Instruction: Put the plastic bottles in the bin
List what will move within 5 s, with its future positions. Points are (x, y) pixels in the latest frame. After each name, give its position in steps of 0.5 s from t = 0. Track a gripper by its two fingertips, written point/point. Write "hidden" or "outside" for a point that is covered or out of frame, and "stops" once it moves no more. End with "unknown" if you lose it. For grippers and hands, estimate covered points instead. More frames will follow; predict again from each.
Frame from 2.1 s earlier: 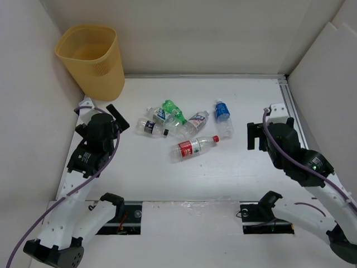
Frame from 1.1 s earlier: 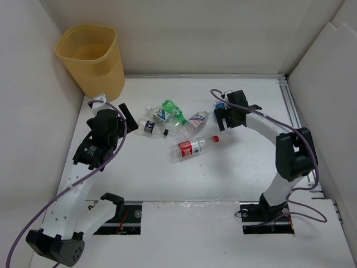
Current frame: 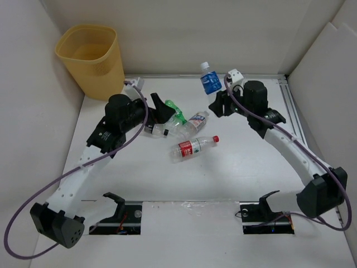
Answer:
blue-label bottle: (213, 87) (186, 96) (174, 103) (126, 51) (89, 33) (96, 45) hidden hidden hidden hidden hidden
red-label bottle with red cap: (194, 148) (194, 148) (194, 148) (194, 148) (194, 148) (194, 148) (194, 148) (194, 148) (194, 148) (194, 150) (202, 155)
robot's left gripper: (157, 110)/(174, 109) (173, 95)/(185, 99) (179, 94)/(184, 95) (125, 38)/(133, 33) (69, 25)/(76, 17) (65, 37)/(77, 20) (69, 28)/(85, 13) (116, 72)/(134, 66) (127, 112)/(146, 110) stops
robot's right gripper: (209, 106)/(218, 101) (182, 120)/(187, 112) (172, 125)/(176, 116) (190, 120)/(200, 109) (187, 132)/(196, 120) (178, 143)/(187, 131) (193, 128)/(211, 125) (204, 128)/(222, 133) (202, 131)/(217, 141) (201, 138)/(214, 148) (208, 147)/(213, 151)

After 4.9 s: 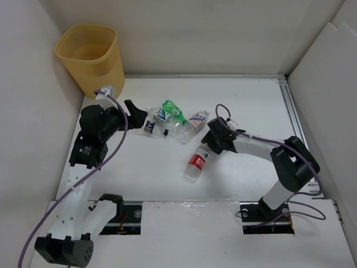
red-label bottle with red cap: (199, 159) (216, 139) (209, 119) (204, 113) (166, 65) (89, 17) (66, 26) hidden hidden hidden hidden
clear bottle with orange and blue label: (193, 126) (193, 126) (193, 126) (193, 126) (193, 126) (193, 126) (193, 126) (193, 126) (193, 126) (195, 128) (218, 128)
robot's left gripper: (127, 113)/(146, 112) (146, 116)/(161, 118) (192, 121)/(203, 129) (209, 123)/(213, 127) (175, 59)/(182, 59) (79, 17)/(86, 12) (71, 39)/(85, 25) (71, 36)/(88, 22) (110, 81)/(131, 77) (122, 94)/(142, 92) (146, 106)/(163, 107)
robot's right gripper: (203, 142)/(211, 148) (220, 128)/(226, 131) (202, 100)/(207, 98) (198, 96)/(200, 92) (218, 90)/(229, 82) (210, 112)/(222, 104) (202, 125)/(216, 117) (198, 120)/(216, 119) (193, 114)/(209, 122) (193, 120)/(206, 128) (214, 122)/(223, 128)

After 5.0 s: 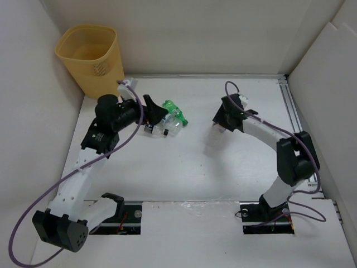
clear bottle with orange and blue label: (219, 128) (213, 101) (205, 104) (171, 81) (93, 23) (81, 35) (96, 49) hidden hidden hidden hidden
green bottle: (175, 112) (175, 112) (175, 112) (175, 112) (175, 112) (175, 112) (175, 112) (175, 112) (175, 111) (175, 102) (175, 93)
robot's left gripper: (151, 108)/(167, 110) (195, 126)/(209, 134) (202, 117)/(217, 125) (183, 93)/(194, 95) (99, 34)/(110, 26) (79, 42)/(94, 28) (83, 50)/(99, 35) (99, 76)/(118, 64) (105, 91)/(124, 81) (120, 92)/(137, 86) (142, 100)/(153, 95)
robot's right gripper: (215, 120)/(225, 125) (204, 94)/(210, 92) (195, 106)/(195, 101) (213, 95)/(218, 89) (207, 108)/(215, 101) (202, 116)/(213, 109) (187, 116)/(199, 108) (174, 110)/(186, 101) (176, 119)/(186, 111) (180, 115)/(185, 112) (183, 104)/(189, 101)

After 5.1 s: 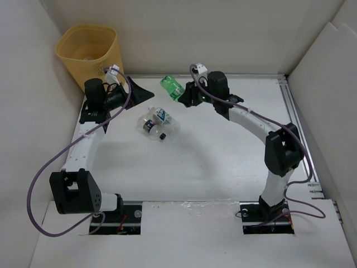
green bottle: (175, 90) (151, 99) (130, 69) (110, 33) hidden hidden hidden hidden hidden hidden hidden
clear bottle with white and teal label: (165, 121) (165, 121) (165, 121) (165, 121) (165, 121) (164, 121) (164, 120) (172, 115) (186, 105) (181, 111) (177, 106)
robot's left gripper: (143, 99)/(154, 94) (146, 98)/(154, 94) (138, 79)/(144, 76) (75, 16)/(81, 7) (63, 45)/(72, 29) (86, 58)/(98, 45) (112, 107)/(126, 101) (118, 116)/(131, 110) (152, 113)/(165, 111) (171, 104)/(182, 103) (183, 105)/(190, 104)
robot's right gripper: (178, 100)/(183, 97) (151, 110)/(155, 106) (165, 109)/(174, 102) (178, 127)/(188, 120) (176, 138)/(187, 128) (167, 131)/(179, 121) (165, 123)/(177, 114) (175, 124)/(183, 120) (186, 110)/(194, 106) (181, 123)/(186, 116) (179, 124)/(185, 115)

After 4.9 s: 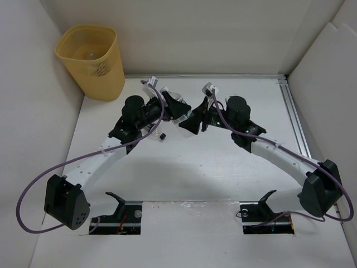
clear bottle with white and teal label: (179, 112) (144, 64) (94, 29) (90, 36) hidden hidden hidden hidden hidden hidden hidden
small bottle with black cap: (151, 127) (151, 127) (151, 127) (151, 127) (151, 127) (155, 128) (164, 130) (176, 121) (178, 116) (154, 79) (114, 26)
robot's left gripper: (183, 107)/(190, 106) (140, 47)/(148, 41) (77, 26)/(81, 17) (74, 31)/(81, 14) (75, 45)/(86, 27) (101, 96)/(117, 87) (110, 102)/(125, 95) (153, 115)/(166, 110) (172, 108)/(182, 104) (169, 87)/(177, 83) (90, 14)/(99, 5)
robot's right gripper: (179, 124)/(184, 116) (196, 123)/(207, 112) (200, 129)/(210, 118) (188, 137)/(199, 125) (162, 138)/(172, 126) (151, 134)/(161, 123) (154, 133)/(159, 128) (175, 125)/(181, 121) (173, 126)/(177, 120) (187, 117)/(198, 110) (205, 126)/(217, 119)

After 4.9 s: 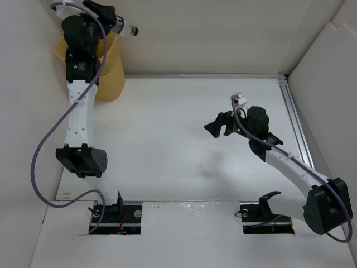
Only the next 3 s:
small bottle with black cap: (119, 25) (88, 30) (95, 57) stops
robot's left gripper: (101, 16)/(110, 7) (70, 27)/(79, 17) (67, 38)/(82, 22) (72, 43)/(94, 30) (103, 126)/(123, 119) (102, 131)/(123, 127) unknown
robot's right gripper: (204, 126)/(217, 119) (199, 135)/(211, 125) (190, 141)/(203, 129) (215, 121)/(235, 111) (249, 129)/(274, 121) (261, 137)/(286, 131) unknown

